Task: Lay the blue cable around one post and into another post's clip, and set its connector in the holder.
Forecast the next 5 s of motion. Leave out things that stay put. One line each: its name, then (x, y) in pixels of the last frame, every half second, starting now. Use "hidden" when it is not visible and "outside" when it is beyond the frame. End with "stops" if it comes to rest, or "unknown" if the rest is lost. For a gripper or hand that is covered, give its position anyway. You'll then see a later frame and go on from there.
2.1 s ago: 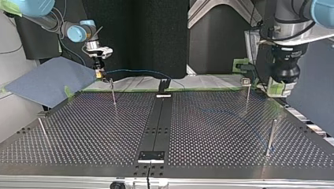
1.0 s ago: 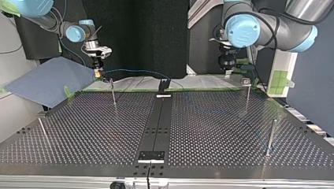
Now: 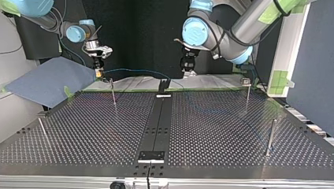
robot's left gripper: (183, 75) (163, 78) (147, 69) (142, 72) (160, 77) (154, 73) (156, 68) (160, 65) (163, 60) (158, 64) (158, 71)

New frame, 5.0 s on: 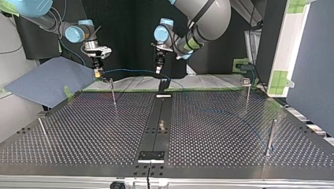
robot's left gripper: (158, 71) (161, 75) (161, 77) stops

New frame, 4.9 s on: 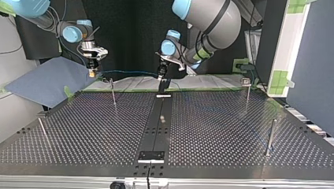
robot's left gripper: (159, 79) (159, 79) (158, 79) (157, 78) (157, 78) (158, 78) (158, 76) (157, 76) (157, 76) (154, 74) (153, 73)
robot's right gripper: (94, 74) (92, 73) (91, 73) (91, 73) (89, 73) (89, 73) (89, 73) (89, 73) (86, 72) stops

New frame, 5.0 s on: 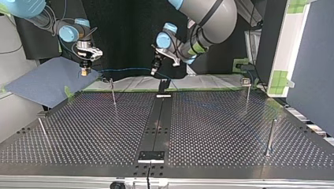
robot's left gripper: (153, 73) (156, 73) (158, 76) (154, 78) (153, 75) (149, 73) (148, 74) (149, 75) (147, 76) stops

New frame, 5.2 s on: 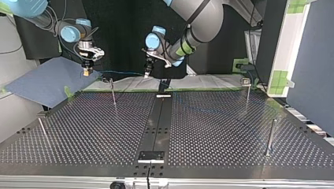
blue cable: (195, 108) (195, 108) (195, 108) (194, 107) (192, 105) (190, 105) (189, 106) stops
robot's left gripper: (146, 77) (146, 77) (146, 77) (145, 76) (141, 74) (136, 76) (132, 76) (127, 77) (127, 77) (128, 78) (131, 79)
robot's right gripper: (88, 72) (88, 72) (88, 72) (88, 72) (86, 72) (82, 71) (77, 71) (74, 74) stops

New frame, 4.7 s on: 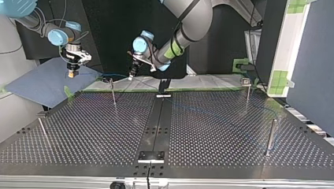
robot's left gripper: (130, 79) (131, 79) (128, 76) (127, 79) (127, 81) (130, 83) (130, 85) stops

